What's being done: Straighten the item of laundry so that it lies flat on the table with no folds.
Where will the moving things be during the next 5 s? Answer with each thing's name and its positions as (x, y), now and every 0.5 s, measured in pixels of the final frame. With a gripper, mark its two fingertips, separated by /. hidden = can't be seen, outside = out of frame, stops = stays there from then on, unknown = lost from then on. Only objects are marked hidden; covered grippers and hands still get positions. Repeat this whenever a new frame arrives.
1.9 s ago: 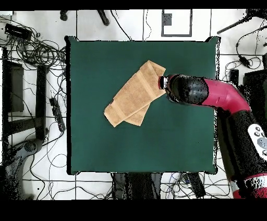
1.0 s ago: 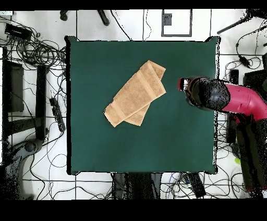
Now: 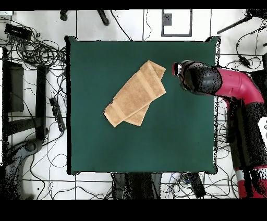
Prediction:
gripper: (179, 64)/(188, 64) (168, 61)/(177, 61) (151, 62)/(158, 63) (138, 65)/(145, 67) (140, 60)/(146, 62) (145, 56)/(150, 59) (148, 57)/(154, 59) (152, 63)/(158, 65) (153, 70)/(159, 71) stops

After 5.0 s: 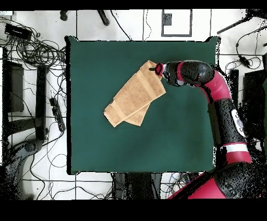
tan towel: (136, 94) (136, 94) (135, 94) (135, 94) (135, 94) (134, 93) (133, 94) (133, 94) (136, 93) (142, 94) (145, 95)
gripper: (152, 69)/(158, 70) (151, 69)/(157, 70) (147, 70)/(153, 72) (145, 69)/(151, 71) (144, 68)/(149, 69) (141, 66)/(146, 68) (140, 69)/(140, 69) (140, 69)/(140, 69) (150, 69)/(150, 69) (163, 74)/(163, 74) (167, 82)/(167, 82)

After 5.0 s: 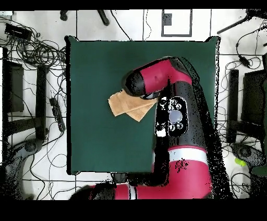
tan towel: (146, 95) (151, 96) (162, 96) (174, 98) (174, 101) (170, 104) (166, 110) (165, 119) (166, 124) stops
gripper: (167, 82)/(167, 82) (178, 89)/(178, 89) (193, 91)/(193, 91) (207, 99)/(207, 99) (204, 111)/(204, 111) (192, 114)/(192, 114) (188, 119)/(188, 119) (186, 124)/(186, 124) (186, 132)/(186, 132) stops

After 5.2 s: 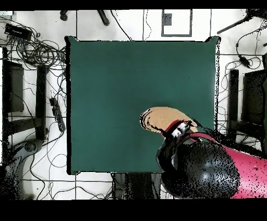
gripper: (185, 128)/(187, 130) (185, 123)/(195, 132) (186, 122)/(196, 131) (195, 105)/(205, 112) (189, 104)/(197, 109) (185, 111)/(192, 115) (183, 110)/(189, 115) (181, 118)/(187, 122) (178, 115)/(183, 117) (175, 111)/(180, 112) (177, 113)/(182, 114)

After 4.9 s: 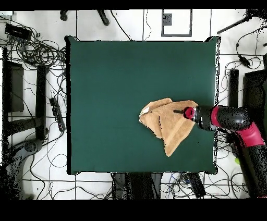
gripper: (176, 111)/(181, 112) (182, 116)/(186, 118) (191, 115)/(196, 116) (194, 117)/(200, 118) (198, 122)/(203, 122) (198, 126)/(203, 126) (195, 127)/(199, 127) (188, 129)/(191, 129) (185, 129)/(189, 129) (186, 128)/(186, 128) (187, 127)/(187, 127)

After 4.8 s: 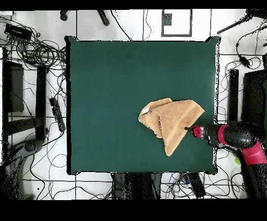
tan towel: (170, 121) (170, 120) (169, 119) (166, 120) (164, 120) (160, 118) (160, 117) (164, 117) (166, 117) (158, 116) (151, 115)
gripper: (187, 128)/(187, 128) (187, 125)/(187, 125) (178, 120)/(178, 120) (172, 130)/(172, 130) (171, 132)/(171, 132) (168, 128)/(168, 128) (156, 117)/(156, 117) (172, 109)/(172, 109) (179, 109)/(179, 109) (160, 107)/(160, 107) (150, 107)/(150, 107)

